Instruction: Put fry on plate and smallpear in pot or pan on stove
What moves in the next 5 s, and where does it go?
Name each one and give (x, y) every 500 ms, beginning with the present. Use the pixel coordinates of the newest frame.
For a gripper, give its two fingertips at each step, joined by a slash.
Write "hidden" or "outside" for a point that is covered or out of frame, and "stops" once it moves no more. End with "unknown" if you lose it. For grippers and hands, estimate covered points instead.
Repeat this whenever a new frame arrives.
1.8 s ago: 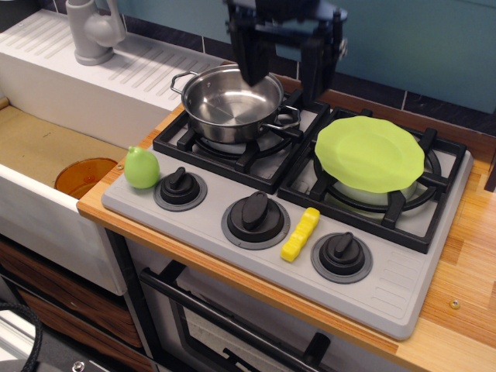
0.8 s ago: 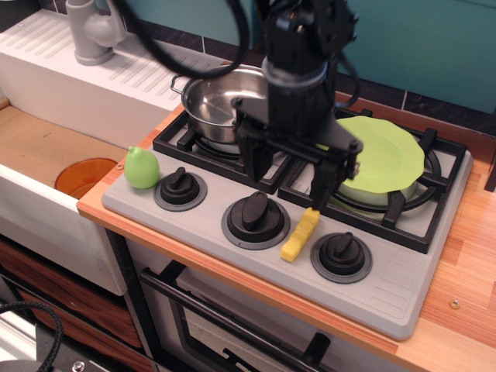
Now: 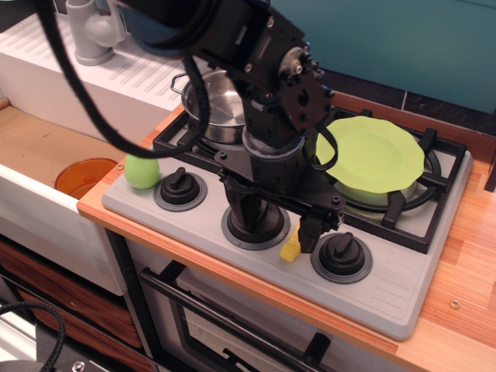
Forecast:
yellow crinkle fry: (300, 234) (300, 234) (300, 234) hidden hidden hidden (309, 104) (351, 119) (359, 149) (363, 150) (363, 150)
black robot gripper: (247, 229)/(307, 252) (258, 247)/(319, 279) (264, 263)/(321, 293) (278, 265)/(301, 277) (249, 230)/(270, 240) (252, 169)/(275, 177) (289, 127)/(312, 134) (330, 133)/(355, 142) (328, 138)/(370, 154) (305, 138)/(366, 162) (254, 119)/(309, 142)

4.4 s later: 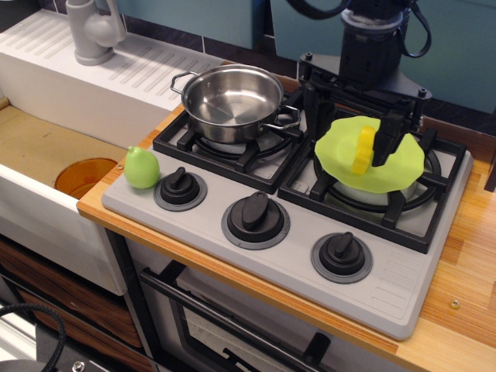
black robot gripper: (315, 142)/(377, 166) (264, 123)/(320, 146) (213, 105)/(263, 126) (178, 106)/(229, 133) (143, 107)/(196, 141) (124, 115)/(176, 149) (115, 124)/(163, 156) (108, 132)/(153, 162) (110, 146)/(156, 174) (116, 158)/(161, 185) (123, 167)/(157, 183)

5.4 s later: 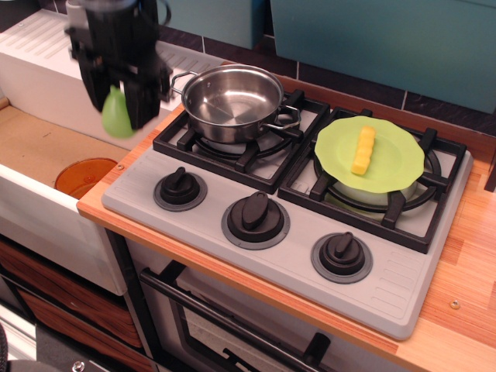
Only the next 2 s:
small green pear: (119, 114) (189, 85) (231, 75) (234, 92) (237, 109)
black robot gripper: (101, 111)/(137, 129) (170, 84)/(208, 101) (213, 68)/(253, 85) (214, 69)/(259, 90) (215, 71)/(265, 94)

